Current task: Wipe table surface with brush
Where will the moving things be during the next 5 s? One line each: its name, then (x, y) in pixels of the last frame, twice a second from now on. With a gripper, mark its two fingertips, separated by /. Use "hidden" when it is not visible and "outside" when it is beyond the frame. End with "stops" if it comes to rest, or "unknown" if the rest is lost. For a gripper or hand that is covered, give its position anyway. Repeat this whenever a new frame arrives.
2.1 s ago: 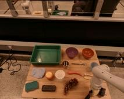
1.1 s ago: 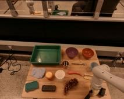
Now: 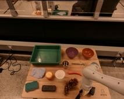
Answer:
black-handled brush: (85, 93) (86, 94) (92, 93) (89, 91) (84, 92) (89, 96) (90, 93) (87, 91) (89, 94) (92, 95) (90, 92)
robot's right gripper: (83, 93)/(81, 91) (84, 93)/(83, 91) (90, 92)/(89, 90) (88, 91)/(86, 89) (82, 92)/(80, 90) (87, 96)/(86, 93) (90, 91)/(88, 89) (85, 90)/(84, 88) (86, 94)/(85, 92) (91, 94)/(90, 92) (90, 90)/(88, 88)

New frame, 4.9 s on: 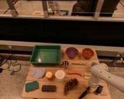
black-handled brush: (91, 91) (89, 93) (90, 93) (90, 91) (91, 90) stops
robot's right gripper: (90, 90)/(89, 88) (87, 93)/(86, 91) (88, 92)/(87, 90) (90, 89)/(89, 87) (90, 89)/(89, 87) (92, 92)/(87, 83) (94, 94)/(86, 82) (94, 94)/(86, 81) (94, 94)/(86, 81) (94, 94)/(86, 81) (94, 94)/(86, 80)

